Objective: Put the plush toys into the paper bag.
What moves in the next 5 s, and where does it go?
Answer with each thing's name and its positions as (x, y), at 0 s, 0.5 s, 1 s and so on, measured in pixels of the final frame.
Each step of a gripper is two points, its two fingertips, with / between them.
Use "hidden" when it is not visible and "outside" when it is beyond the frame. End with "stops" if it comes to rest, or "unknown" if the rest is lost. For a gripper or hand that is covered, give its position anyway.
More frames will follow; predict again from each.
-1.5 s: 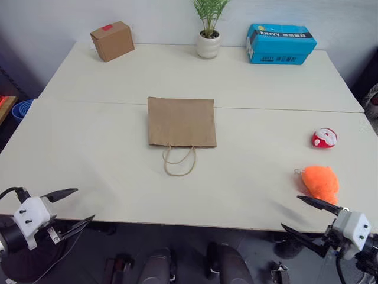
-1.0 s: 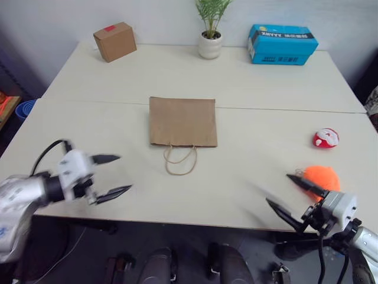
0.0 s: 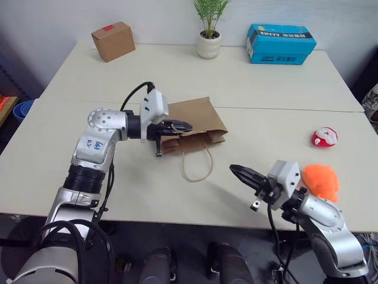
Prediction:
brown paper bag: (189, 127) (190, 131) (192, 134) (190, 128) (191, 139) (186, 144) (188, 144) (188, 144) (185, 143) (183, 142) (184, 145)
orange plush toy: (321, 183) (319, 181) (316, 180) (316, 179) (318, 180) (314, 178) (312, 169) (302, 163) hidden hidden (190, 155)
red Santa plush toy: (324, 138) (322, 136) (319, 135) (318, 134) (321, 135) (316, 133) (319, 134) stops
left gripper: (193, 127)/(192, 130) (202, 110)/(203, 113) (212, 94)/(213, 97) (207, 73)/(208, 76) (210, 107)/(210, 110) (209, 118)/(209, 121) (207, 119)/(207, 122) (209, 119)/(209, 122) (215, 119)/(215, 122) (221, 119)/(221, 122) (216, 121)/(215, 124)
right gripper: (230, 165)/(229, 167) (209, 151)/(207, 155) (188, 137)/(185, 142) (184, 134)/(180, 141) (235, 148)/(220, 169) (339, 191)/(307, 205) (336, 181)/(319, 189) (291, 167)/(287, 170) (241, 156)/(238, 161) (191, 146)/(189, 152) (224, 140)/(216, 161)

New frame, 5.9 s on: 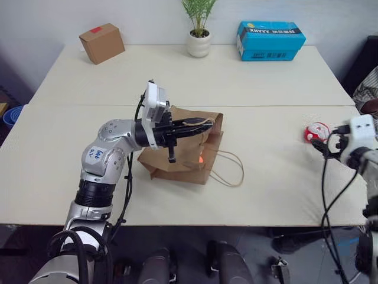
brown paper bag: (182, 147) (183, 146) (184, 146) (185, 146) (183, 146) (178, 147) (170, 149) (167, 150) (175, 148) (197, 149) (210, 147)
orange plush toy: (190, 156) (190, 155) (190, 154) (191, 154) (190, 153) (185, 155) (178, 158) (175, 159) (180, 158) (197, 155) (209, 154)
red Santa plush toy: (317, 133) (314, 132) (310, 131) (307, 131) (272, 134) (219, 141) (188, 144) (184, 144) (192, 142) hidden hidden
left gripper: (213, 122)/(213, 125) (212, 122)/(212, 124) (210, 121)/(210, 124) (210, 119)/(210, 122) (202, 115)/(202, 118) (194, 116)/(194, 119) (189, 118)/(189, 120) (188, 121)/(188, 124) (189, 120)/(189, 123) (191, 109)/(192, 113) (183, 110)/(187, 124)
right gripper: (324, 130)/(311, 140) (317, 128)/(305, 139) (311, 127)/(303, 137) (307, 126)/(297, 140) (275, 130)/(271, 137) (221, 137)/(219, 141) (190, 137)/(185, 149) (206, 153)/(200, 165) (217, 162)/(214, 168) (221, 147)/(220, 149) (241, 146)/(239, 157)

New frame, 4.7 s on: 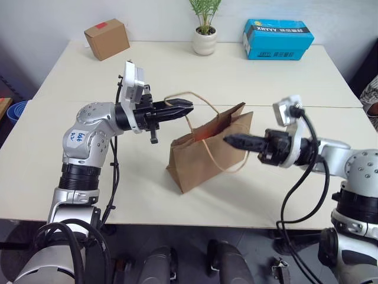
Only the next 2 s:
brown paper bag: (208, 150) (211, 147) (214, 146) (215, 150) (216, 170)
left gripper: (193, 104)/(194, 108) (175, 117)/(180, 135) (165, 133)/(174, 158) (193, 142)/(205, 161) (192, 157)/(194, 160)
right gripper: (224, 137)/(223, 140) (257, 149)/(253, 169) (289, 158)/(281, 193) (288, 169)/(277, 204) (300, 181)/(286, 217)

